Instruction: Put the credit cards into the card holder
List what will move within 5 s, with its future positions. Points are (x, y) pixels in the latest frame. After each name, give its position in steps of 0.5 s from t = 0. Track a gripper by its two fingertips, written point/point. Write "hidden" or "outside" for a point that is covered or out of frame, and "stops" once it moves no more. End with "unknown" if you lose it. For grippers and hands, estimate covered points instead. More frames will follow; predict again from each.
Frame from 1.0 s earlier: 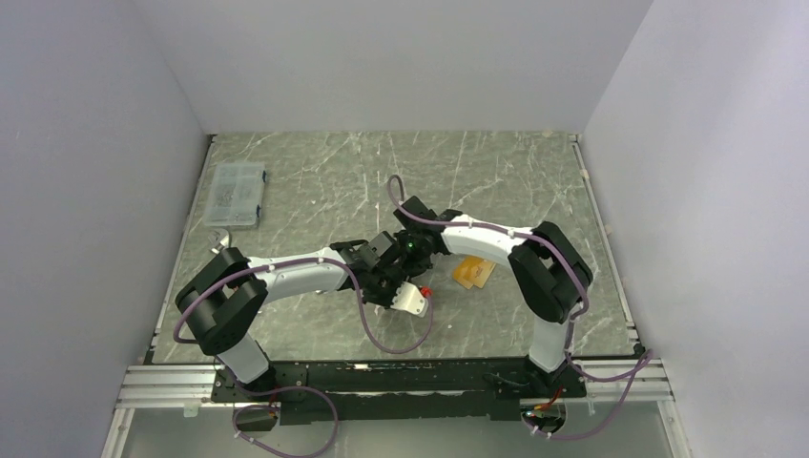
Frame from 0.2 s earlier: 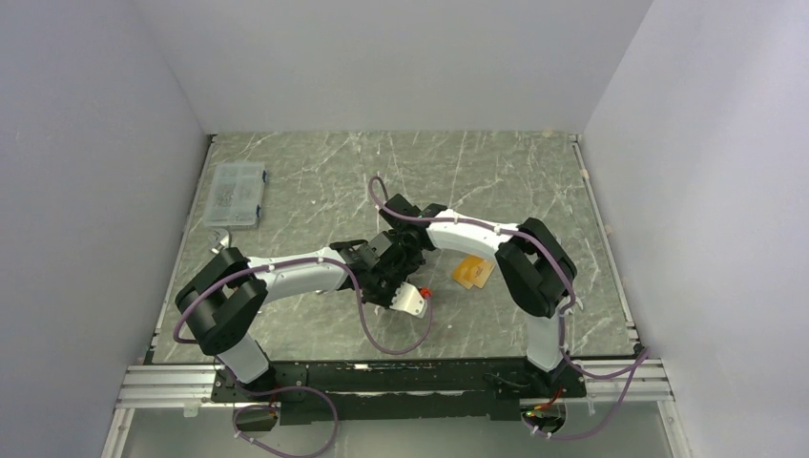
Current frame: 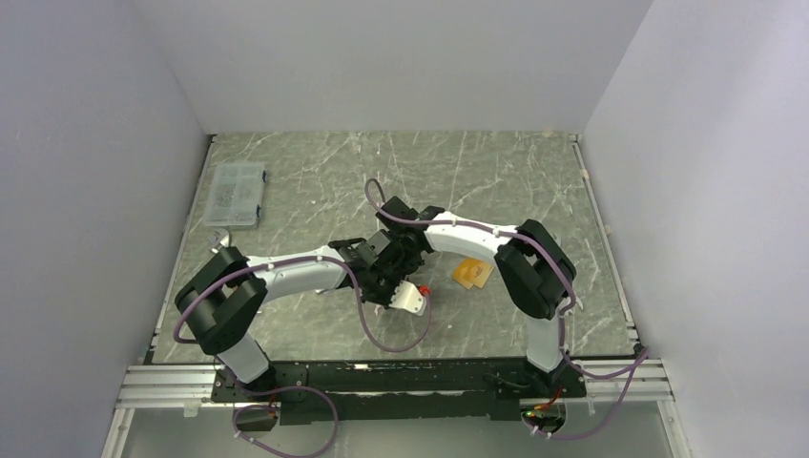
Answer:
robot's left gripper: (389, 298)/(388, 301) (383, 296)/(381, 299) (377, 276)/(376, 283) (334, 241)/(335, 249) (303, 222)/(313, 235) (297, 220)/(312, 235) (290, 213)/(312, 231) (265, 217)/(292, 225) stops
robot's right gripper: (398, 284)/(399, 284) (396, 287)/(397, 286) (397, 288)/(398, 288) (397, 288)/(398, 288) (380, 287)/(400, 285) (402, 255)/(432, 254) (444, 226)/(478, 233) (525, 216)/(557, 234) (526, 225)/(559, 238) (535, 226)/(568, 243) (535, 225)/(568, 240)

